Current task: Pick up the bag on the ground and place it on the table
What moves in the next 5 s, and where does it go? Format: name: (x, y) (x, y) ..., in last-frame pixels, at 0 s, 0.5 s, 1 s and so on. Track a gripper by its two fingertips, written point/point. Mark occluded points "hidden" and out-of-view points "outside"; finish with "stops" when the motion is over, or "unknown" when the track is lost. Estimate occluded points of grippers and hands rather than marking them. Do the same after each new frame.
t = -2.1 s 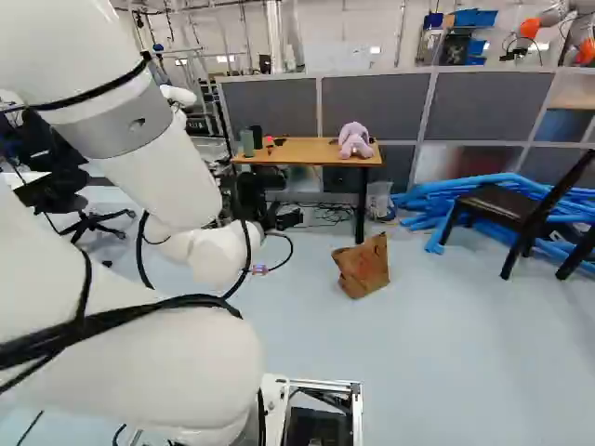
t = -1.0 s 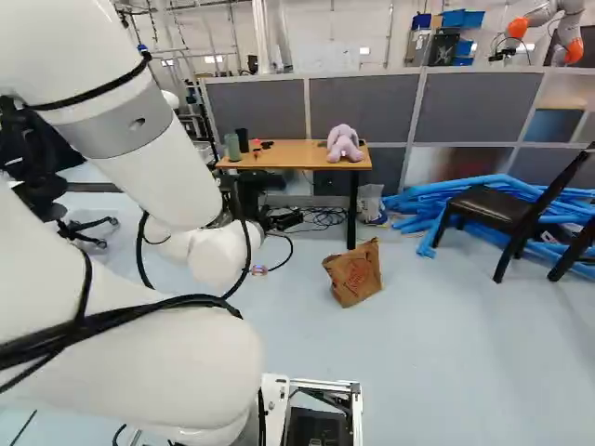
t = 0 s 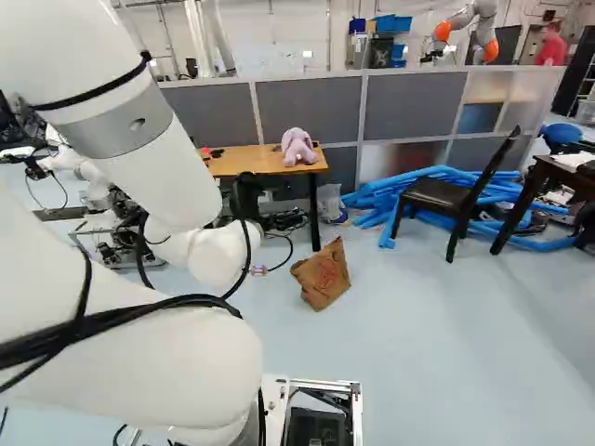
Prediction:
brown paper bag: (322, 275) (310, 280) (309, 288) (308, 295) (300, 303) (294, 308) stops
black two-finger gripper: (301, 217)/(238, 219) (301, 217)/(238, 219) (301, 217)/(238, 219) (301, 217)/(238, 219) (301, 217)/(238, 219) (301, 216)/(238, 218) (301, 215)/(240, 216) (301, 217)/(243, 218) (302, 222)/(247, 223) (303, 227)/(252, 229) (305, 234)/(257, 236)

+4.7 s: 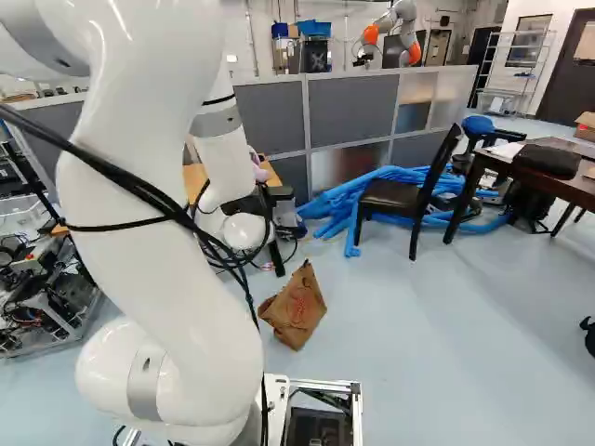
black two-finger gripper: (304, 230)/(255, 232) (305, 237)/(258, 239) (306, 242)/(262, 243) (307, 245)/(266, 247) (308, 254)/(268, 255) (310, 263)/(271, 263) (309, 266)/(272, 267) (308, 270)/(272, 271) (307, 276)/(273, 277) (306, 282)/(273, 283) (306, 289)/(274, 289)

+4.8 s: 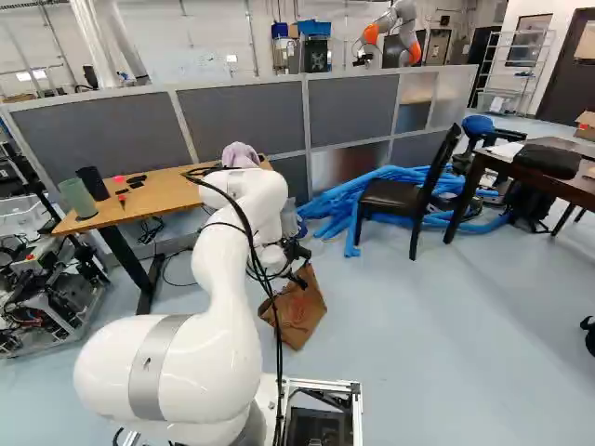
brown paper bag: (294, 308) (294, 308) (293, 308) (292, 306) (290, 304) (288, 301) (285, 298) (284, 294) (282, 289) (281, 285) (281, 282)
black two-finger gripper: (306, 286)/(273, 287) (305, 293)/(274, 293) (303, 299)/(277, 297) (296, 296)/(285, 295) (292, 292)/(288, 292) (291, 289)/(287, 289) (290, 285)/(286, 285) (289, 281)/(285, 281) (287, 277)/(283, 277) (286, 272)/(281, 272) (284, 268)/(280, 268)

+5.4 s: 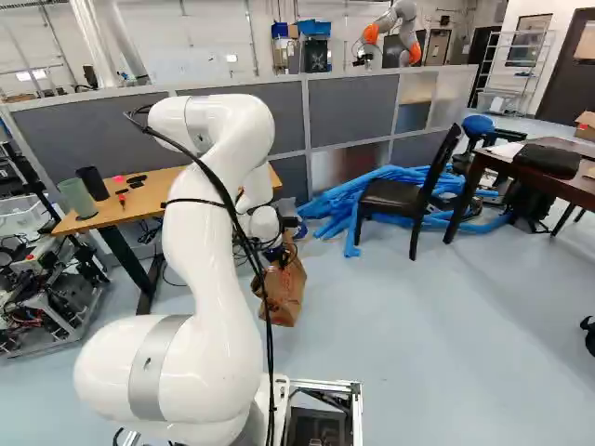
brown paper bag: (280, 282) (278, 287) (275, 289) (274, 287) (273, 281) (272, 274) (270, 269) (269, 264) (267, 257) (266, 250) (263, 243)
black two-finger gripper: (284, 268)/(279, 268) (282, 269)/(277, 269) (280, 269)/(276, 269) (279, 266)/(274, 266) (277, 260)/(274, 260) (276, 253)/(273, 253) (276, 247)/(272, 247) (275, 241)/(271, 241) (273, 235)/(269, 235) (272, 227)/(269, 227) (271, 221)/(267, 221)

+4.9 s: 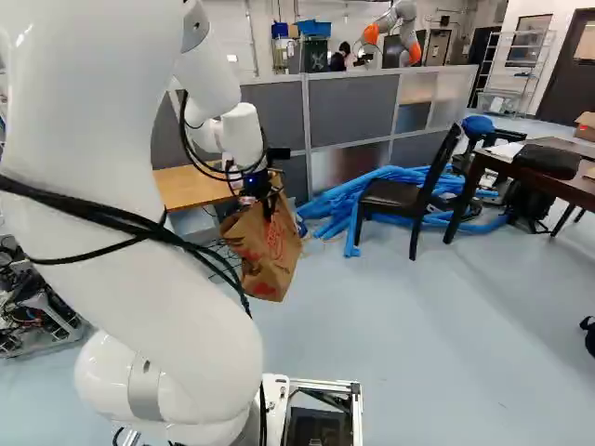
brown paper bag: (264, 244) (261, 239) (257, 235) (252, 231) (247, 224) (242, 214) (237, 203) (232, 191) (229, 184) stops
black two-finger gripper: (271, 222)/(268, 222) (269, 216)/(265, 216) (266, 210)/(262, 210) (262, 205)/(258, 205) (259, 198)/(255, 198) (256, 188)/(252, 188) (254, 176)/(250, 176) (251, 163)/(247, 163) (250, 155)/(246, 155) stops

